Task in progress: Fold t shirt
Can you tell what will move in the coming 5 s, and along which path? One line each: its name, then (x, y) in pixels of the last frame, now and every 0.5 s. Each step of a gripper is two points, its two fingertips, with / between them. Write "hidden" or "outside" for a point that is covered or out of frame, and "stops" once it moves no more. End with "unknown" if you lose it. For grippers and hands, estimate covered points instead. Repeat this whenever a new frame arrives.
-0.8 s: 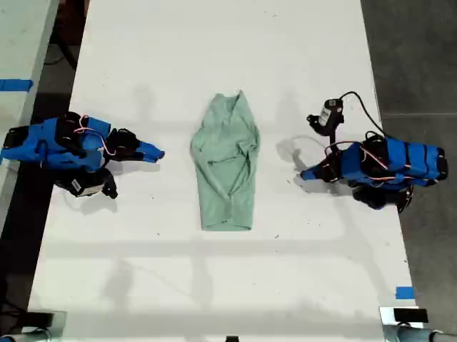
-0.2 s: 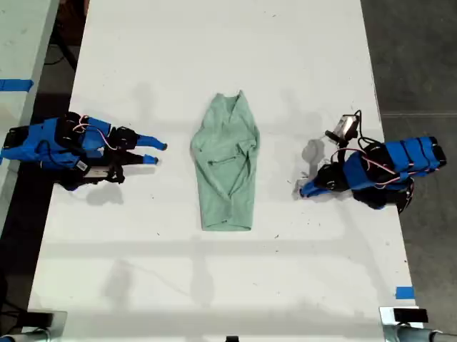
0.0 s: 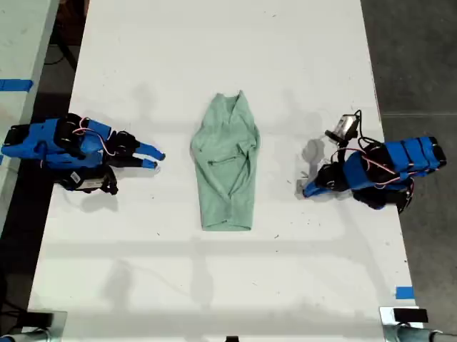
green t-shirt: (226, 162) (226, 162) (226, 162) (225, 162) (225, 162) (227, 143) (229, 128) stops
robot's left gripper: (158, 168)/(161, 164) (166, 176)/(170, 175) (210, 205)/(221, 209) (203, 218)/(210, 220) (207, 219)/(207, 219) (213, 142)/(214, 142) (205, 95)/(215, 93) (184, 61)/(196, 56) (158, 111)/(159, 110) (153, 164)/(155, 162) (157, 164)/(157, 164)
robot's right gripper: (308, 195)/(307, 195) (291, 182)/(289, 182) (257, 195)/(240, 198) (258, 202)/(238, 206) (248, 211)/(246, 211) (239, 156)/(238, 156) (259, 103)/(248, 102) (278, 93)/(258, 90) (307, 133)/(300, 132) (310, 181)/(309, 181) (308, 186)/(307, 187)

